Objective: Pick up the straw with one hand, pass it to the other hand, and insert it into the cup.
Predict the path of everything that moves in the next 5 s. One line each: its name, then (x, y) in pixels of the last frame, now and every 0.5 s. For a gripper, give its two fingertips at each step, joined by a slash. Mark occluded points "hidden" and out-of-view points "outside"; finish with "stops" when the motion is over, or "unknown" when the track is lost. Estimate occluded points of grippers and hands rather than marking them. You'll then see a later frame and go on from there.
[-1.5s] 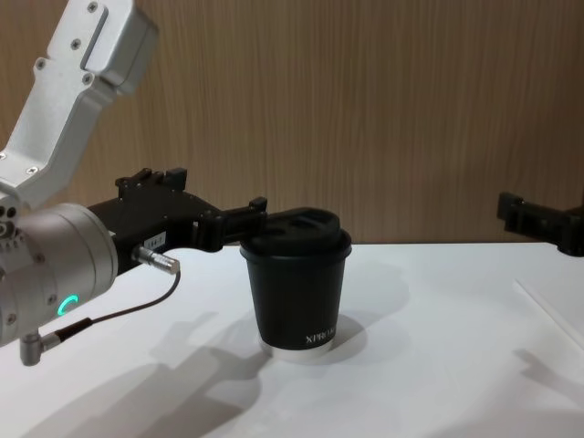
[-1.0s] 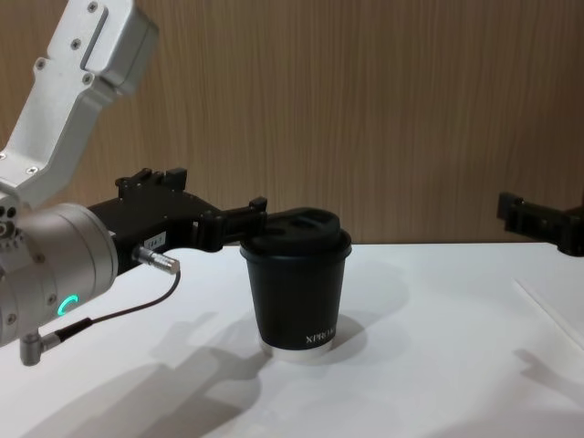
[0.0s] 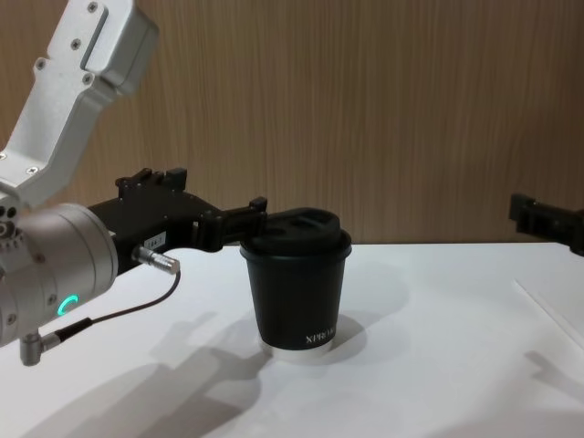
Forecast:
white straw: (565, 329) (565, 329) (565, 329) (565, 329) (565, 329) (565, 329) (565, 329) (565, 329) (565, 327) (564, 327) (547, 277)
right gripper: (525, 219)/(516, 206) (539, 247)/(529, 235) (553, 275)/(543, 263) (563, 297)/(553, 285) (571, 315)/(560, 303) (579, 332)/(567, 321) (582, 342)/(573, 331) (582, 348)/(576, 338) (582, 349)/(582, 343) outside outside

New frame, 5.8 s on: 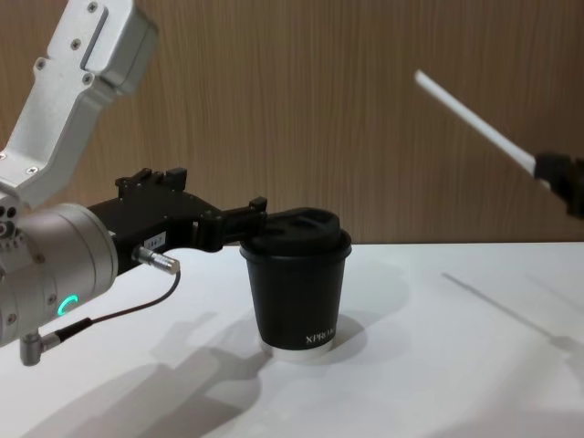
white straw: (505, 144) (467, 89) (430, 35) (404, 40) (387, 44) (384, 45) stops
left gripper: (261, 212)/(180, 180) (261, 212)/(180, 180) (261, 212)/(180, 180) (261, 193)/(180, 164) (267, 154)/(189, 135) (282, 81)/(212, 87) (297, 9)/(235, 38) (314, 0)/(272, 28) (328, 0)/(301, 19) (334, 0)/(315, 16) (331, 0)/(316, 10)
right gripper: (546, 172)/(540, 163) (500, 113)/(499, 105) (454, 55)/(458, 47) (427, 60)/(431, 52) (409, 64)/(414, 56) (406, 65)/(411, 57) stops

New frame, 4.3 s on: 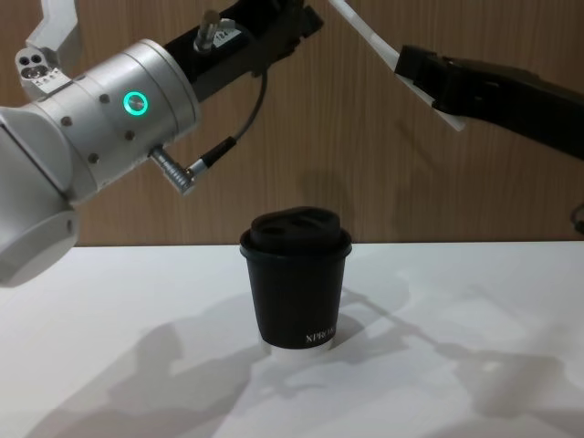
white straw: (381, 46) (381, 46) (381, 46) (381, 47) (367, 59) (350, 68) (321, 72) (289, 75) (262, 82) (249, 93) (250, 98)
left gripper: (336, 0)/(314, 18) (332, 0)/(315, 12) (329, 0)/(317, 6) (326, 0)/(318, 0) (319, 0)/(312, 0) (311, 0)/(303, 0) (298, 0)/(289, 0) (281, 0)/(270, 0) (261, 0)/(250, 0) (260, 2)/(246, 0) (256, 5)/(243, 3)
right gripper: (402, 66)/(408, 58) (402, 66)/(408, 58) (402, 66)/(408, 58) (402, 66)/(408, 58) (389, 60)/(415, 58) (372, 57)/(427, 59) (364, 56)/(436, 60) stops

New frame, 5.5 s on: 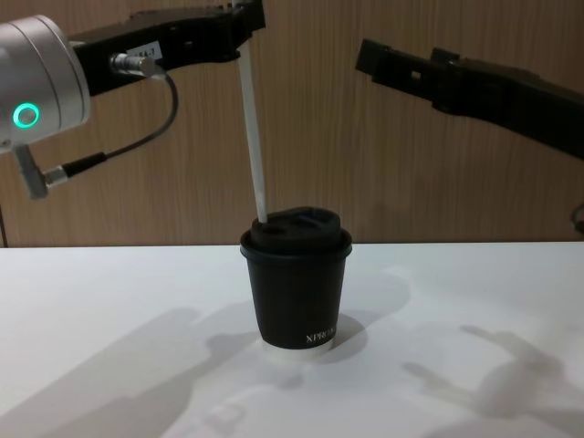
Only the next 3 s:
white straw: (250, 108) (258, 113) (262, 126) (265, 139) (267, 153) (258, 173) (249, 193)
left gripper: (256, 15)/(242, 12) (265, 20)/(248, 18) (273, 45)/(252, 44) (282, 70)/(256, 69) (290, 94)/(256, 93) (293, 115)/(240, 113) (297, 135)/(224, 133)
right gripper: (364, 56)/(436, 60) (364, 56)/(436, 60) (364, 56)/(436, 60) (364, 56)/(436, 60) (365, 54)/(438, 59) (371, 46)/(444, 52) (377, 38)/(451, 45)

